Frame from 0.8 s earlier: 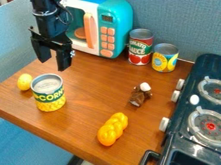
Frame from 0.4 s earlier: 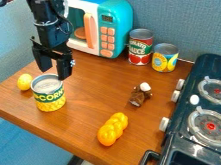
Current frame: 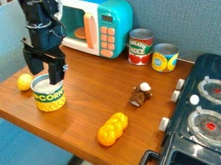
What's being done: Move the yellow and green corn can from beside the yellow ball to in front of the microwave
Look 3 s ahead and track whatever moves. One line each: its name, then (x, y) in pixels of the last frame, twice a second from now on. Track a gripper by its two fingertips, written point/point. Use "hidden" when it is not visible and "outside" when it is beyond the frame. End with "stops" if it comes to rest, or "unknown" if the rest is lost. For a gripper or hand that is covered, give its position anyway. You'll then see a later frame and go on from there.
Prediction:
yellow and green corn can: (49, 93) (49, 93) (50, 90) (56, 81) (77, 71) (86, 68) (86, 68)
black robot gripper: (38, 73)/(55, 83) (26, 93)/(45, 106) (22, 101)/(41, 114) (32, 88)/(51, 98) (58, 74)/(77, 82) (64, 72)/(83, 80) (40, 57)/(60, 65)

